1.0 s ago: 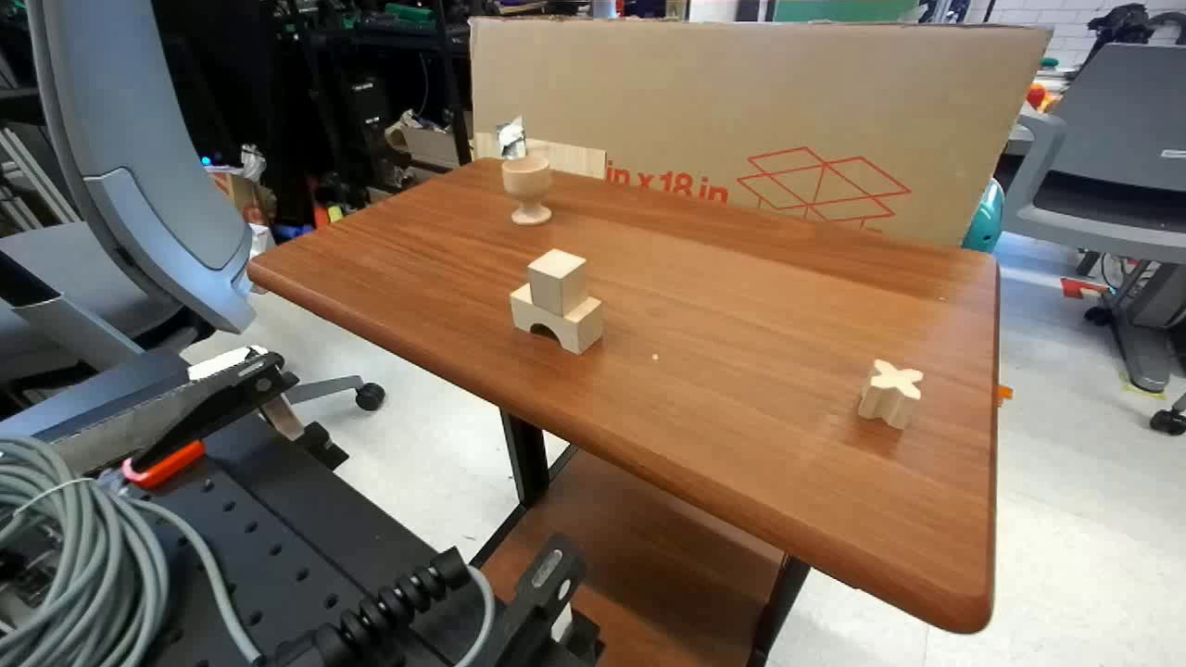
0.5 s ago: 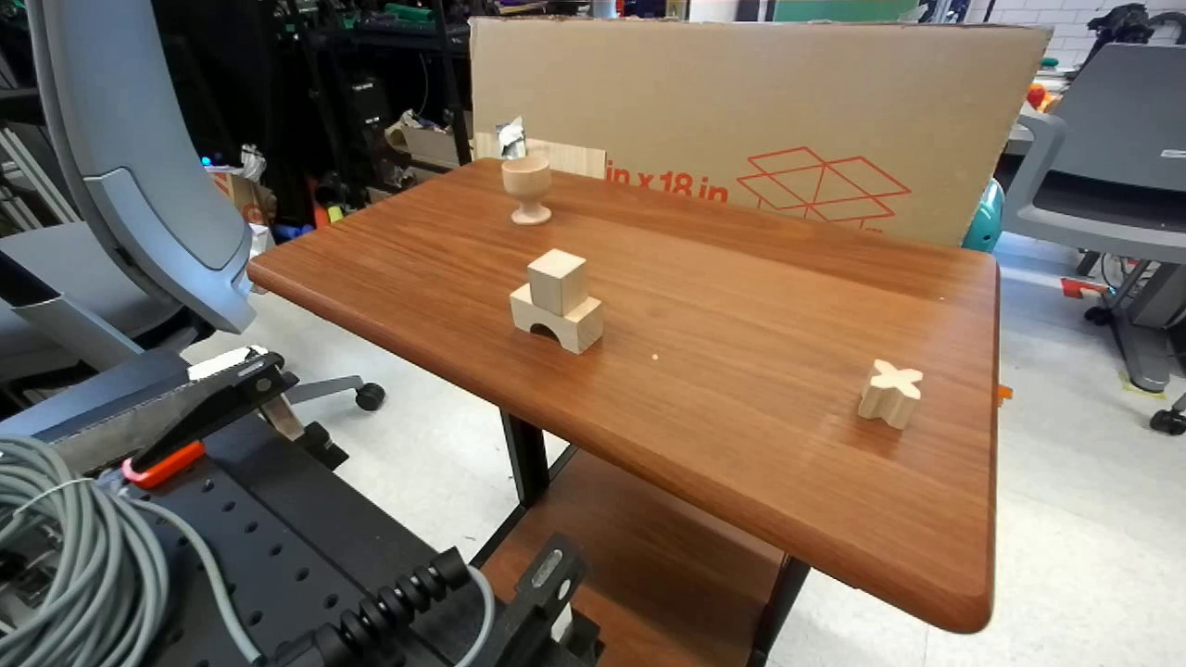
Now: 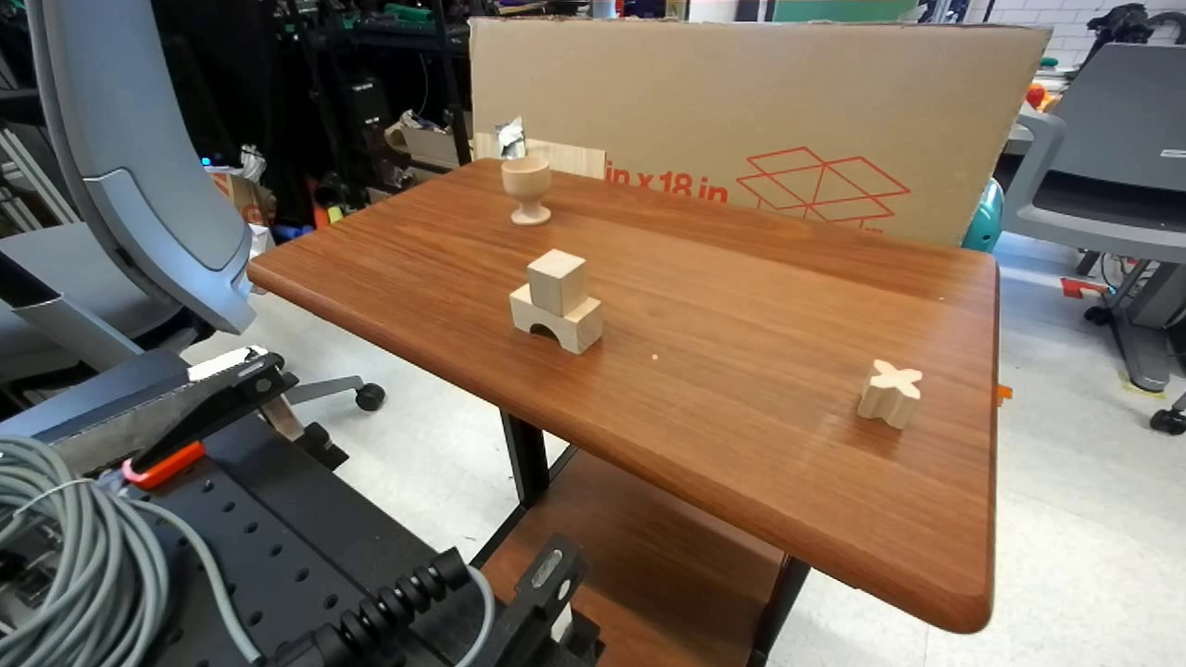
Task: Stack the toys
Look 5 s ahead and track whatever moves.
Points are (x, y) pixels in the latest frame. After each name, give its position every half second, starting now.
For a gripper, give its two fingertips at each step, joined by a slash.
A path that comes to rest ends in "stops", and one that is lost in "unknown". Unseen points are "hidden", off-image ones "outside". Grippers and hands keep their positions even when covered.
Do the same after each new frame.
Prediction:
wooden X-shaped block: (889, 393) (889, 393) (889, 393) (889, 393) (889, 393) (889, 393) (889, 393) (889, 393) (889, 393) (863, 344) (785, 197)
black Robotiq gripper: outside outside outside outside (1073, 69)/(1182, 102) (980, 182)/(1162, 239) (887, 294)/(1143, 377) (848, 347)/(1069, 420) (830, 378)/(975, 429) (799, 349)/(886, 382) (744, 200)/(809, 221)

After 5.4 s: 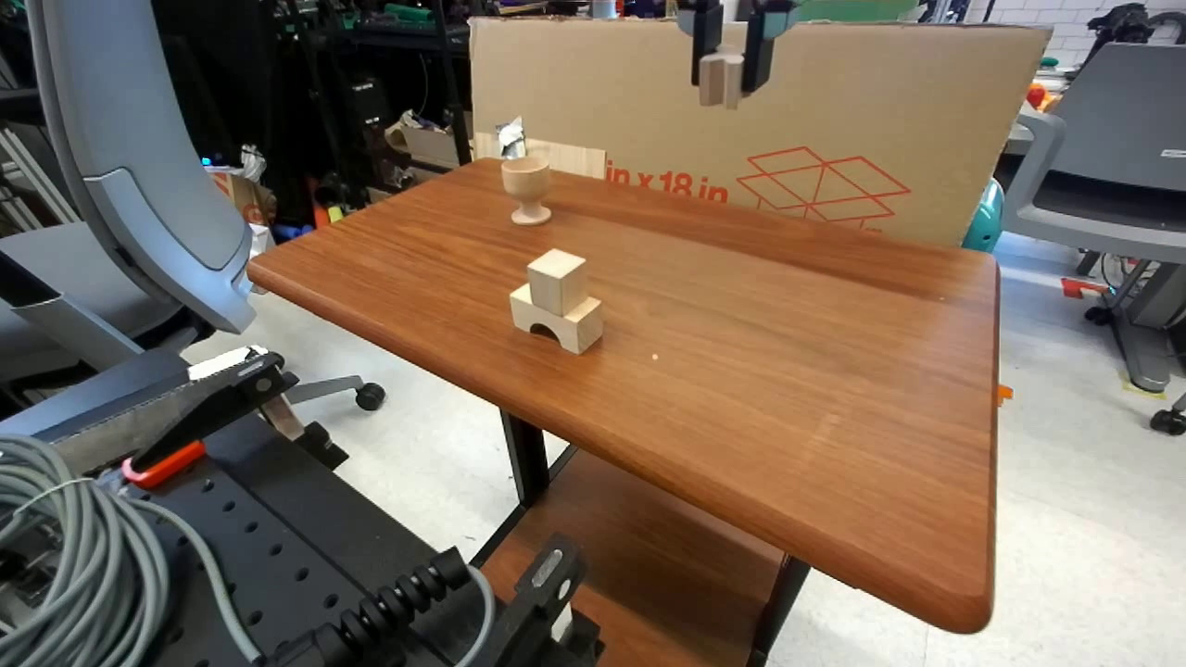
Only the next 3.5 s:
wooden X-shaped block: (723, 80) (665, 112) (579, 179) (517, 202) (495, 226) (500, 238) (527, 235) (544, 238)
black Robotiq gripper: (700, 82)/(747, 93) (647, 114)/(693, 125) (570, 177)/(607, 194) (510, 198)/(545, 218) (488, 222)/(522, 242) (489, 235)/(529, 254) (513, 231)/(554, 250) (529, 234)/(568, 252)

